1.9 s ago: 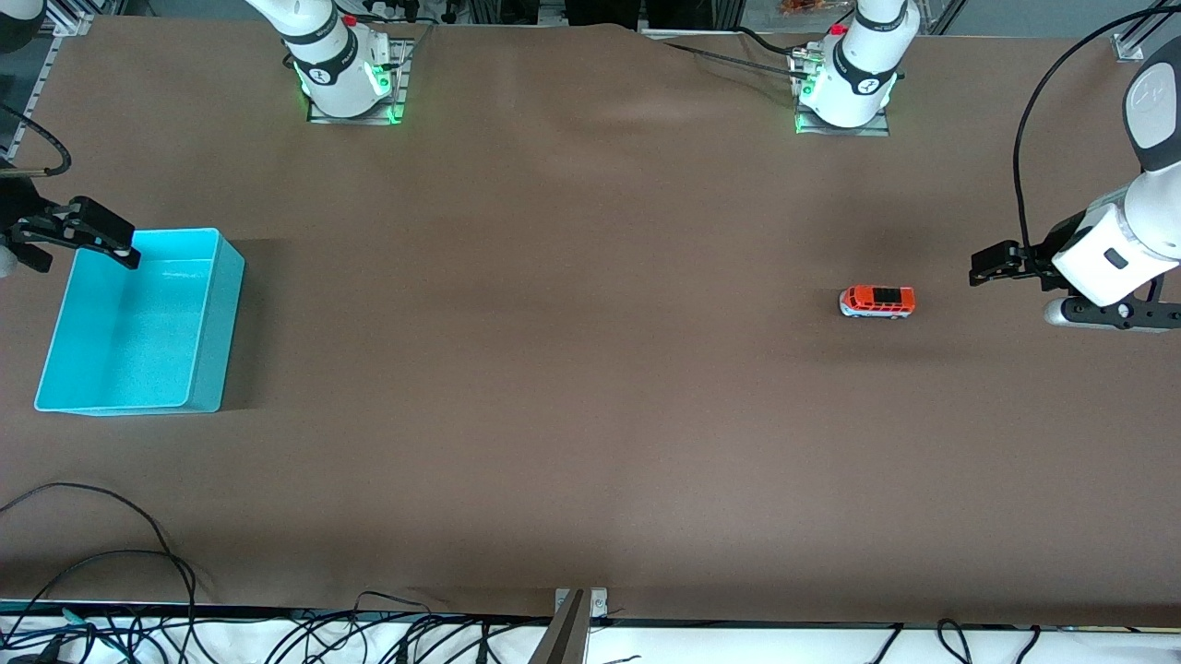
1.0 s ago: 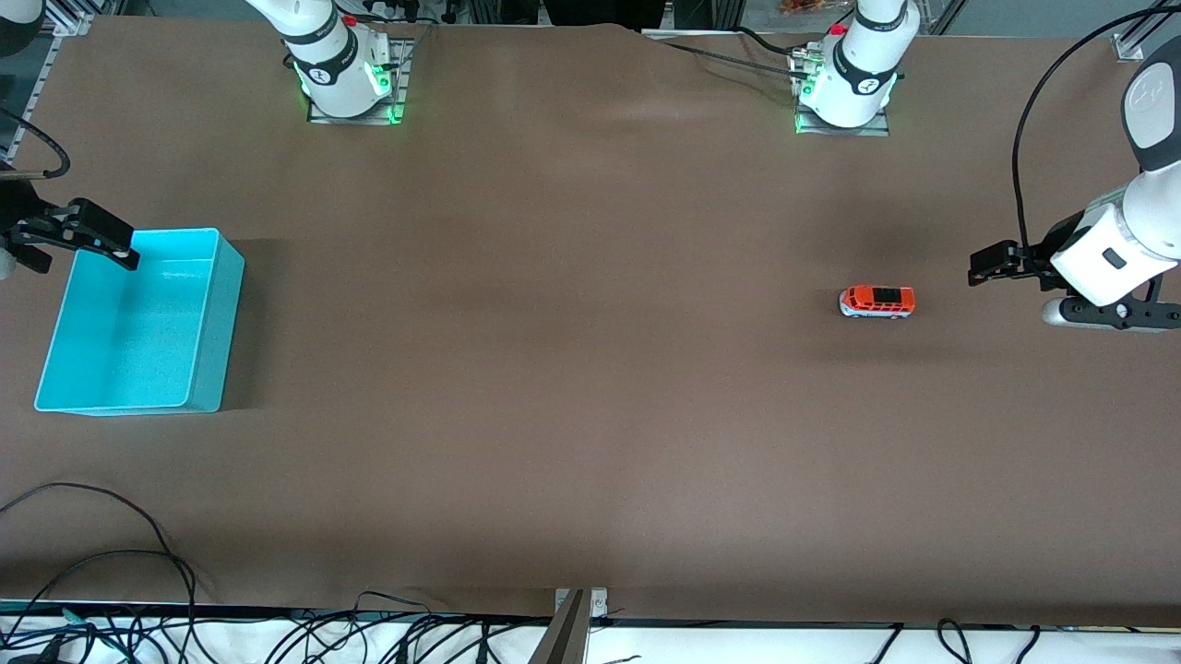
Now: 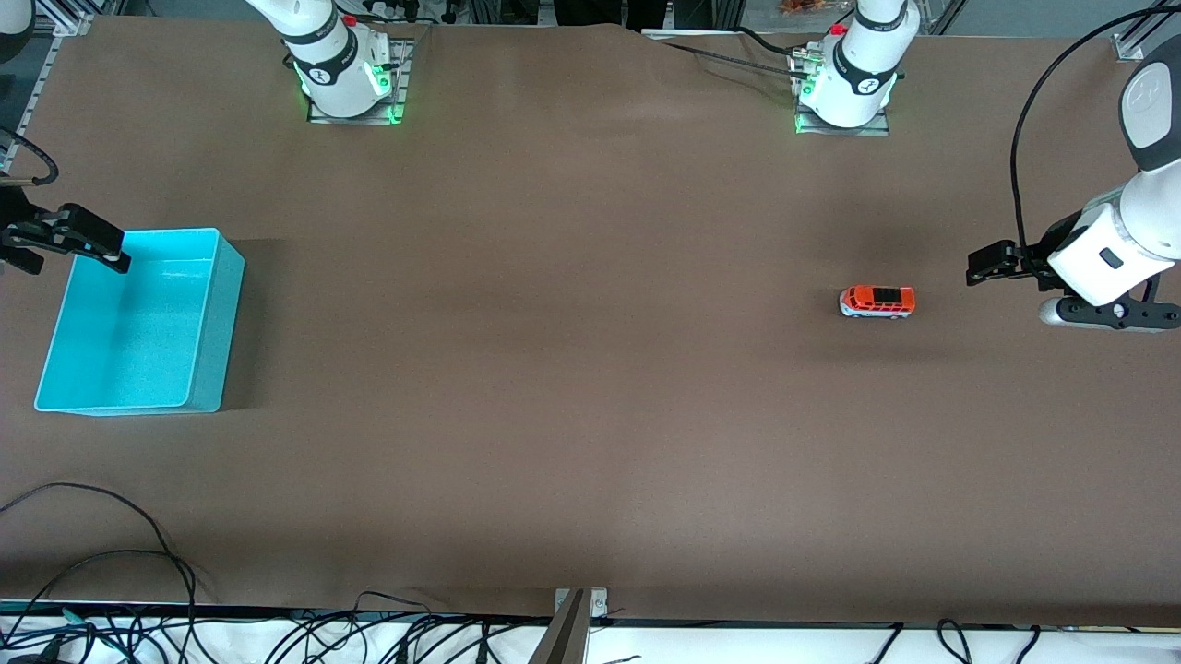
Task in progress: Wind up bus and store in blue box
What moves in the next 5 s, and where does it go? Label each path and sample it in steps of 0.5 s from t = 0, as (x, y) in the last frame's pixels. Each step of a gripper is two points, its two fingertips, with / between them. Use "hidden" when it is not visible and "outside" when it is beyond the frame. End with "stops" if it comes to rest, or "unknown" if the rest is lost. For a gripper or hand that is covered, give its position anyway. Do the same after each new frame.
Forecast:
robot's left gripper: (972, 278)/(1038, 283) (971, 278)/(1037, 283) (970, 278)/(1037, 284) (969, 279)/(1035, 284) (969, 279)/(1035, 284) (952, 286)/(1012, 270) (941, 292)/(986, 253) (933, 305)/(956, 252) (909, 316)/(916, 265) (895, 309)/(897, 261) (889, 317)/(885, 272)

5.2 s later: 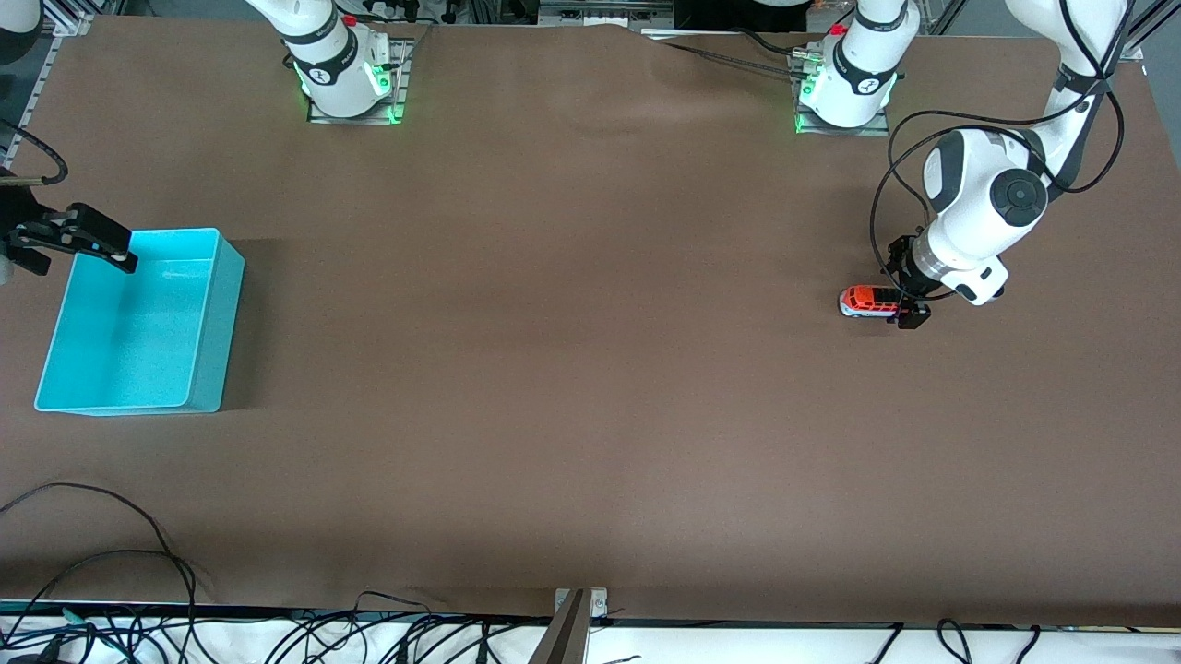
orange toy bus: (877, 303) (877, 303) (877, 303) (875, 304) (878, 304) (888, 306) (897, 307) (906, 308) (915, 309) (921, 310) (929, 311)
robot's left gripper: (890, 320)/(885, 275) (885, 323)/(880, 278) (880, 314)/(877, 289) (877, 314)/(875, 291) (880, 314)/(878, 291) (890, 315)/(888, 293) (922, 319)/(920, 296) stops

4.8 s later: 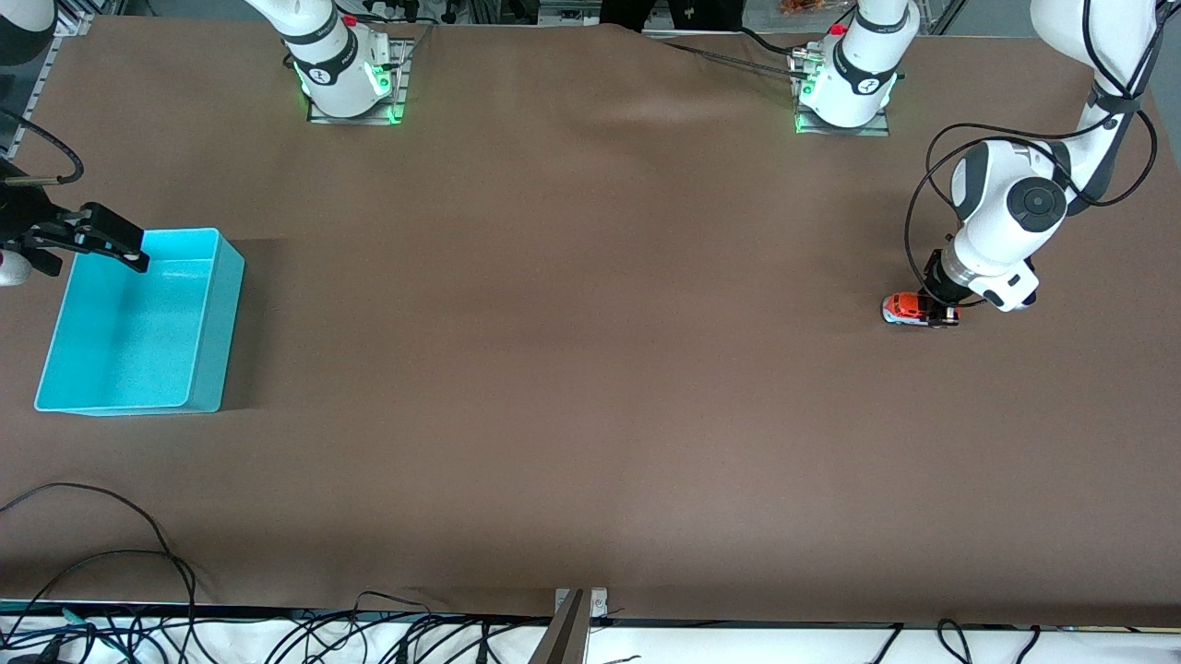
orange toy bus: (921, 310) (941, 314) (947, 315) (960, 315) (978, 315) (996, 315) (995, 314) (969, 308) (892, 297) (763, 276) (628, 255)
robot's left gripper: (924, 319)/(922, 297) (943, 322)/(943, 300) (950, 324)/(949, 301) (963, 324)/(961, 301) (982, 324)/(981, 301) (1000, 324)/(999, 302) (993, 329)/(991, 290) (1025, 341)/(1023, 295) (1046, 344)/(1046, 291) (1041, 354)/(1046, 296) (1022, 352)/(1054, 300)

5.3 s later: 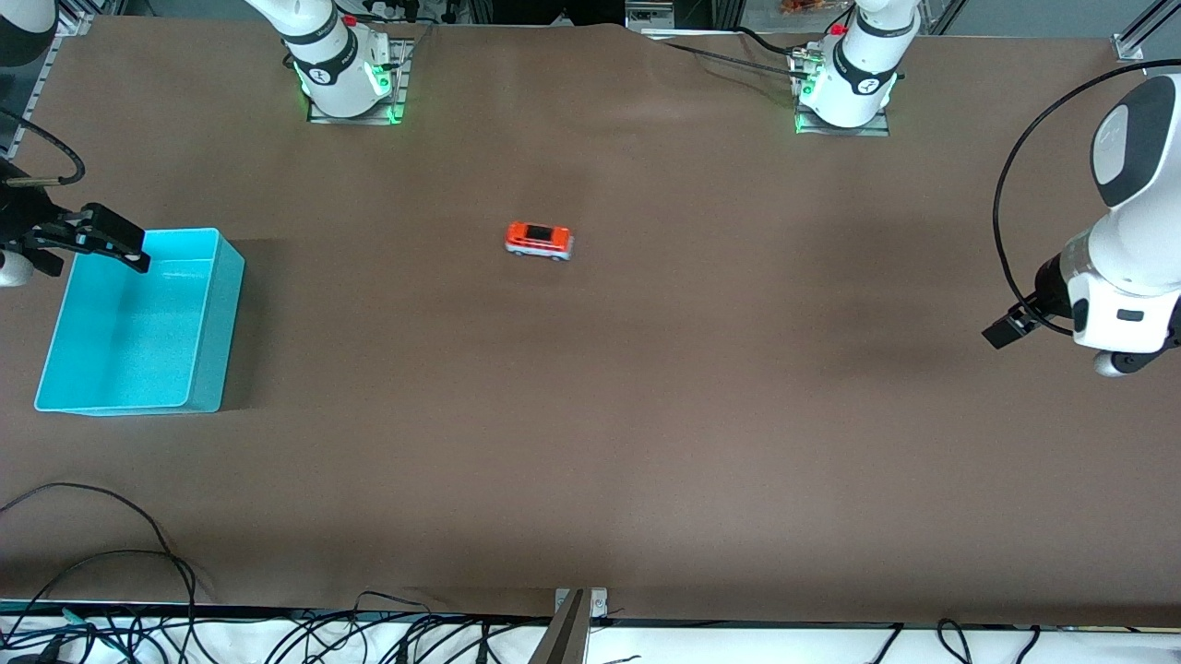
orange toy bus: (539, 242) (434, 227) (397, 221) stops
robot's left gripper: (989, 334)/(1042, 296) (971, 325)/(1035, 301) (955, 312)/(1023, 304) (953, 308)/(1020, 300) (964, 300)/(1031, 290) (980, 297)/(1048, 286) (1002, 275)/(1074, 272) (994, 265)/(1070, 266) (988, 260)/(1062, 262) (975, 258)/(1049, 262) (962, 257)/(1035, 261)
robot's right gripper: (63, 268)/(142, 265) (63, 268)/(142, 265) (63, 268)/(142, 265) (63, 268)/(142, 265) (62, 268)/(142, 265) (68, 259)/(146, 256) (69, 255)/(146, 253) (76, 258)/(150, 258) (127, 276)/(194, 273) (185, 293)/(246, 289) (213, 300)/(270, 302)

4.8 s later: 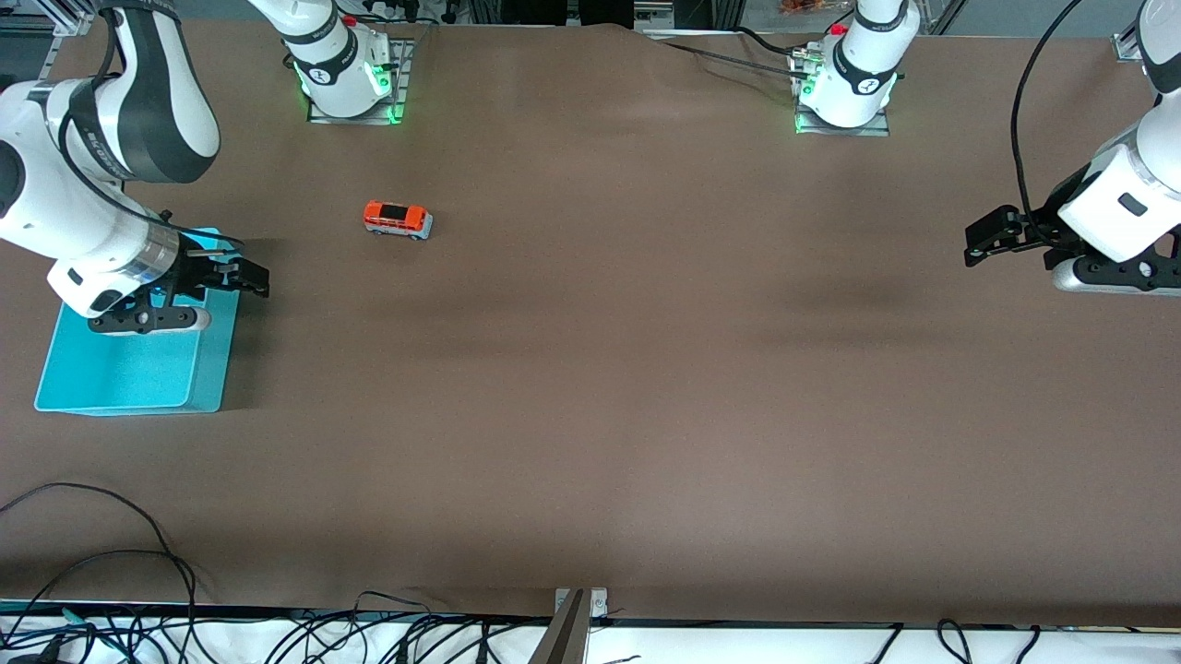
robot's right gripper: (203, 294)/(262, 292) (243, 297)/(296, 303) (267, 283)/(315, 297) (299, 264)/(334, 296) (313, 242)/(330, 286) (357, 219)/(362, 266) (389, 206)/(384, 251) (403, 195)/(397, 238) (401, 187)/(395, 230) (401, 193)/(397, 225) (402, 198)/(398, 221)

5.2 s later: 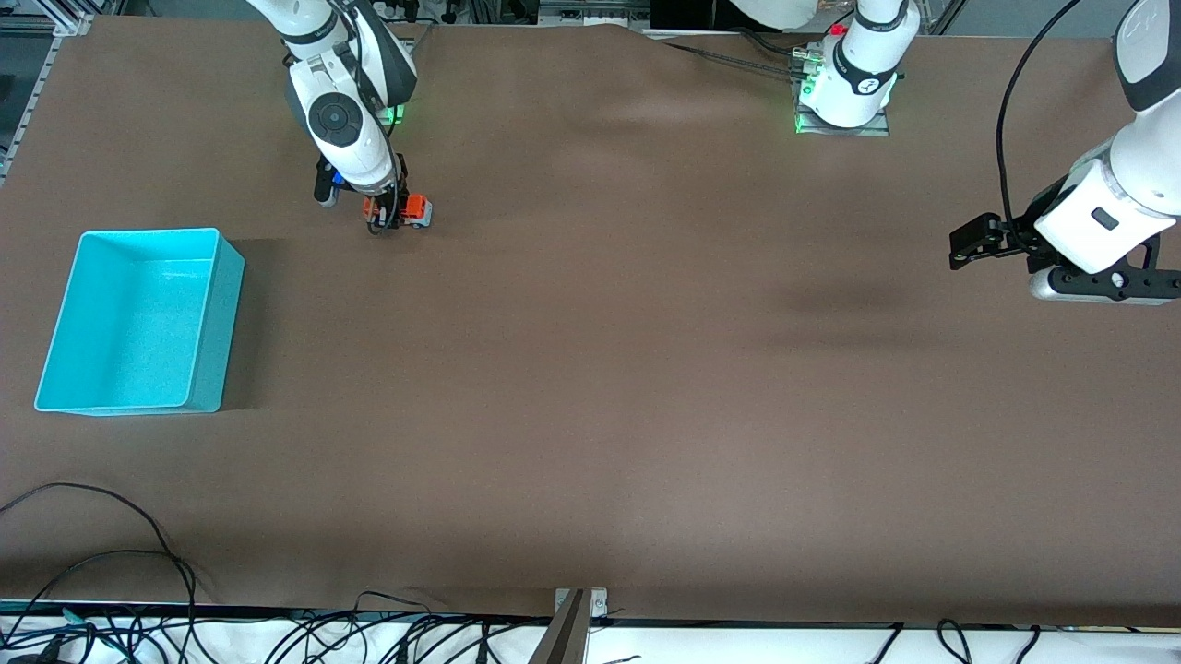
orange toy bus: (397, 212) (389, 208) (366, 214) (312, 227) (245, 228) (184, 228) (136, 237) (126, 261) (122, 285) (123, 298) (125, 301)
robot's right gripper: (402, 198)/(397, 221) (392, 191)/(391, 215) (374, 198)/(377, 223) (311, 212)/(323, 238) (232, 211)/(251, 233) (169, 205)/(192, 222) (114, 219)/(140, 232) (113, 249)/(142, 256) (106, 276)/(137, 281) (110, 287)/(139, 292) (113, 287)/(142, 292)

